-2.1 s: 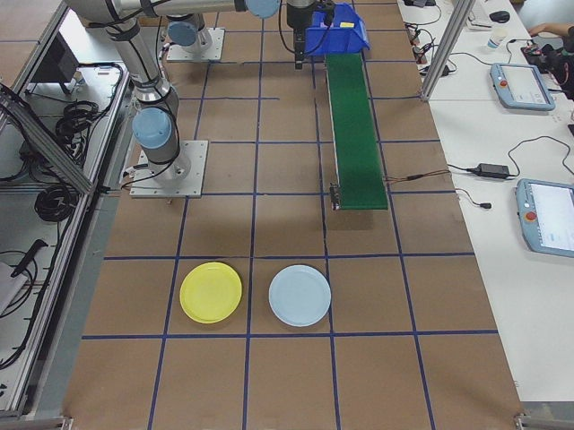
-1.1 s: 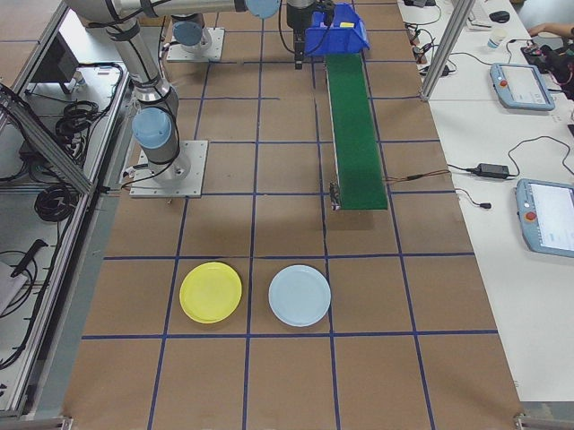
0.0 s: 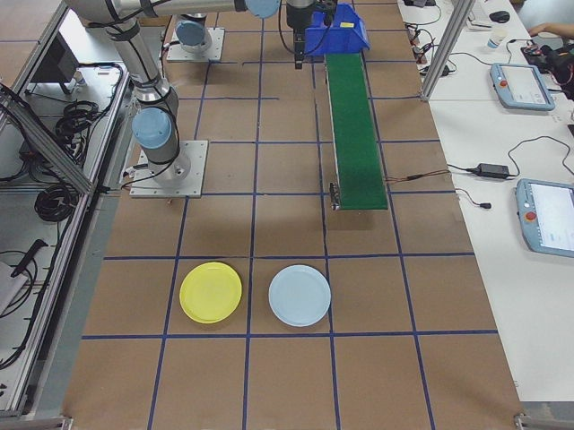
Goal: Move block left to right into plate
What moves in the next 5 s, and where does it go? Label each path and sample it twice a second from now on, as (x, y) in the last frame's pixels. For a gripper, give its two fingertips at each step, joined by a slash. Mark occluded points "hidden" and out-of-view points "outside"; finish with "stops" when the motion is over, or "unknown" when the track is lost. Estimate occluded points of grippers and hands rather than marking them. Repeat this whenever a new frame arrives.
purple block: hidden hidden hidden hidden hidden hidden (341, 43) (341, 51) (342, 60) (343, 65) (344, 70)
robot's left gripper: (336, 12)/(335, 24) (336, 20)/(335, 32) (333, 29)/(331, 39) (331, 36)/(331, 39) (338, 8)/(338, 11) outside (343, 34)/(342, 37) (348, 49)/(343, 59) (353, 41)/(348, 53) (357, 10)/(355, 23) (354, 11)/(353, 23)

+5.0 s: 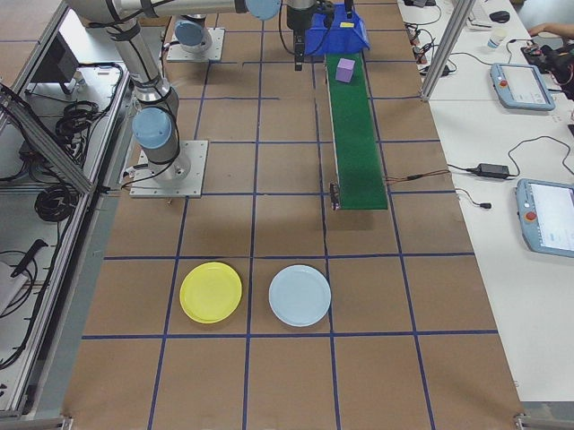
purple block: (344, 70) (345, 76) (346, 81) (347, 87) (348, 93) (349, 98) (350, 104) (350, 111) (350, 117) hidden hidden
yellow block: (346, 27) (346, 27) (346, 27) (346, 27) (348, 22) (351, 10) (353, 10) (350, 27) (345, 48) (345, 54) (345, 60)
robot's left gripper: (354, 11)/(353, 23) (350, 20)/(349, 32) (350, 23)/(348, 34) (350, 27)/(348, 36) (350, 31)/(350, 35) (357, 4)/(356, 8) (355, 11)/(354, 16) (348, 35)/(348, 40) (347, 52)/(346, 58) (348, 45)/(346, 57) (341, 20)/(339, 33)
robot's right gripper: (299, 54)/(299, 71) (299, 54)/(299, 71) (299, 54)/(299, 71) (299, 53)/(299, 70) (299, 53)/(299, 70) (299, 53)/(299, 71) (309, 59)/(307, 77) (337, 91)/(334, 111) (355, 135)/(355, 157) (355, 156)/(356, 181) (354, 155)/(355, 180)

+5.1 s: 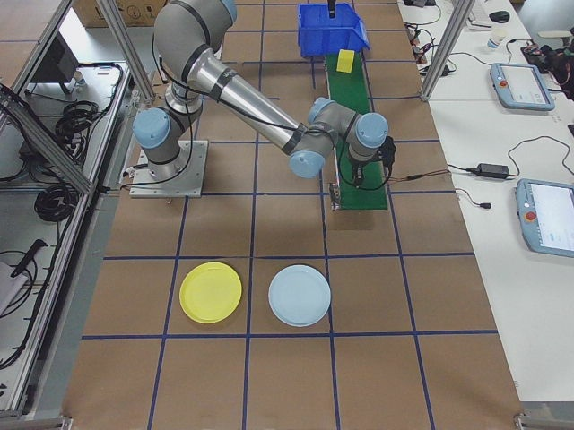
purple block: hidden hidden hidden (354, 153) (357, 160) (359, 164) (353, 178) (341, 203) (329, 228) (317, 250) (305, 269)
yellow block: (345, 61) (346, 66) (347, 70) (348, 75) (349, 81) (349, 85) (350, 90) (351, 97) (352, 104) (353, 110) (354, 115)
robot's left gripper: (338, 13)/(337, 27) outside outside stops
robot's right gripper: (354, 155)/(355, 180) (355, 154)/(356, 179) (356, 152)/(356, 177) (357, 145)/(356, 169) (358, 140)/(356, 164) (359, 151)/(357, 171) (358, 165)/(358, 171) (359, 171)/(359, 177) (337, 212)/(337, 219) (306, 262)/(306, 271) (294, 280)/(296, 306)

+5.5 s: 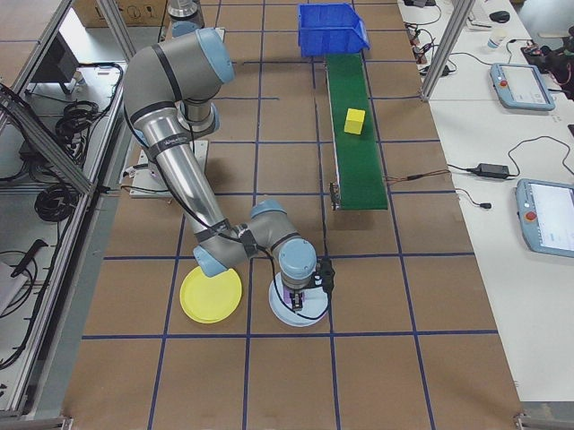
yellow block: (354, 121) (356, 129) (357, 136) (358, 143) (358, 149) (359, 156) (359, 161) (359, 165) (343, 181) (294, 227) (244, 273)
robot's right gripper: (295, 274)/(297, 304) (308, 249)/(312, 278) (349, 197)/(355, 223) (362, 160)/(363, 184) (365, 138)/(364, 162) (365, 136)/(363, 159) (363, 154)/(363, 166) (362, 160)/(362, 170) (354, 178)/(354, 188) (323, 228)/(322, 241) (249, 267)/(245, 282)

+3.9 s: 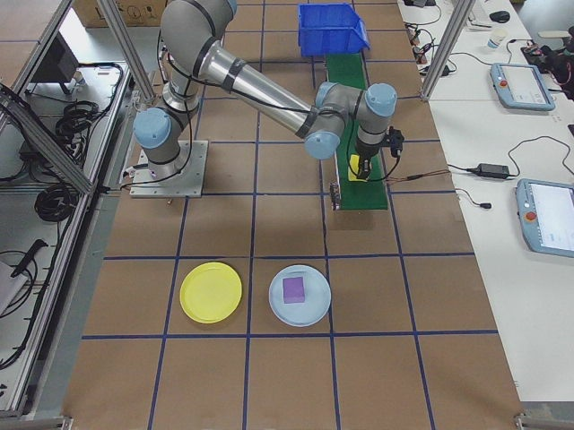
yellow block: (358, 168) (308, 213) (259, 259) (229, 283) (216, 287) (204, 290) stops
robot's right gripper: (360, 169)/(360, 178) (335, 211)/(335, 223) (272, 260)/(269, 274) (215, 273)/(210, 287) (211, 270)/(201, 298) (213, 270)/(202, 300) (221, 264)/(212, 295) (263, 216)/(260, 246) (300, 136)/(299, 161) (305, 78)/(303, 98) (307, 42)/(304, 59)

